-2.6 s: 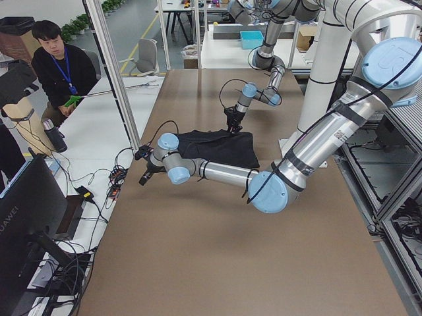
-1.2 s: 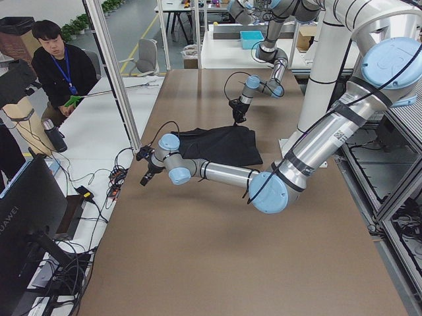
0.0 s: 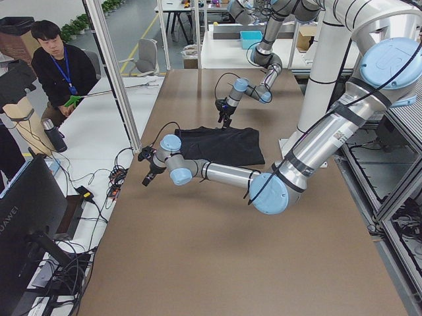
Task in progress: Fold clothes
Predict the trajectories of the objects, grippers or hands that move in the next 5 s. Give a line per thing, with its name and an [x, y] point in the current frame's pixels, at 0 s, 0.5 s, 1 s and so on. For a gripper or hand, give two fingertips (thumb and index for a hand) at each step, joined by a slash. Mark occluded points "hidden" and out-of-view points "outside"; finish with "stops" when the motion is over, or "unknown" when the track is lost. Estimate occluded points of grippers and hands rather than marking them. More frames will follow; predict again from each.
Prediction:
left gripper: [146, 186]/[142, 184] [146, 186]/[142, 184] [146, 186]/[142, 184] [146, 186]/[143, 184] [147, 186]/[143, 184] [147, 186]/[144, 184] [147, 186]/[144, 183] [147, 185]/[144, 183] [150, 185]/[147, 182] [172, 185]/[168, 183] [201, 182]/[197, 180]
right gripper: [219, 122]/[224, 129] [212, 125]/[216, 129] [206, 128]/[209, 130] [202, 127]/[204, 128] [200, 126]/[202, 126] [197, 123]/[200, 126] [193, 121]/[197, 126] [190, 121]/[193, 125] [189, 121]/[191, 123] [197, 116]/[199, 118] [206, 114]/[209, 116]

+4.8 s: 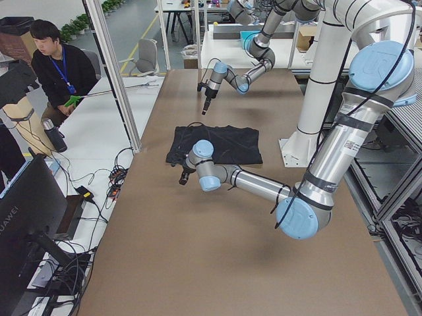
left gripper: [183, 185]/[179, 183] [222, 179]/[218, 175] [257, 173]/[253, 168] [258, 169]/[255, 164] [259, 165]/[256, 160] [258, 165]/[256, 160] [257, 165]/[254, 160] [256, 164]/[254, 160] stops
right gripper: [202, 113]/[204, 115] [212, 115]/[216, 116] [221, 117]/[227, 117] [221, 117]/[227, 117] [220, 117]/[227, 117] [220, 117]/[227, 117] [220, 117]/[227, 117] [227, 121]/[234, 121] [234, 125]/[240, 126] [239, 129]/[244, 129] [241, 128]/[245, 128]

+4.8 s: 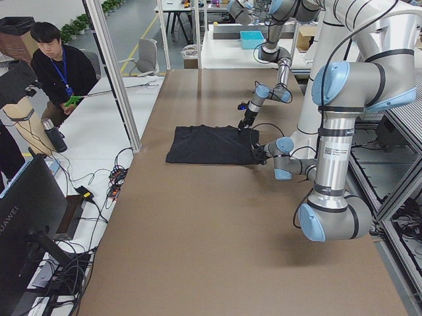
black T-shirt: [215, 145] [215, 144] [216, 143] [216, 142] [215, 141] [210, 141] [208, 142] [205, 143] stops
left gripper: [255, 163]/[254, 161] [256, 159]/[254, 157] [256, 156]/[255, 154] [251, 144]/[249, 142] [242, 131]/[240, 129] [223, 130]/[223, 128] [207, 135]/[209, 132] [191, 140]/[195, 136] [181, 142]/[186, 137] stops
right gripper: [239, 130]/[244, 130] [242, 127]/[245, 127] [245, 124]/[247, 124] [246, 117]/[248, 118] [245, 111]/[247, 112] [233, 111]/[235, 112] [222, 115]/[225, 116] [212, 119]/[216, 120] [207, 119]/[212, 121] [211, 118]/[216, 119] [214, 122]/[218, 123]

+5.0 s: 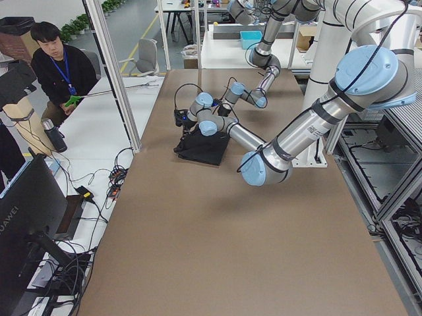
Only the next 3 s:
left gripper: [181, 140]/[185, 136] [181, 141]/[186, 137] [182, 142]/[188, 138] [183, 146]/[189, 143] [182, 172]/[189, 170] [178, 204]/[183, 203] [162, 259]/[158, 255]
right gripper: [214, 122]/[218, 123] [203, 121]/[207, 122] [192, 120]/[196, 122] [184, 118]/[188, 119] [193, 107]/[198, 107] [202, 92]/[207, 92] [210, 65]/[215, 65]
hand on the left: [69, 106]/[70, 112] [69, 106]/[70, 112] [69, 106]/[70, 112] [69, 105]/[70, 111] [68, 101]/[68, 106] [69, 96]/[69, 103] [72, 94]/[75, 103]
hand on the right: [73, 106]/[69, 111] [73, 106]/[69, 111] [73, 106]/[69, 111] [72, 102]/[69, 106] [69, 76]/[67, 76] [69, 56]/[67, 52] [78, 57]/[76, 53]

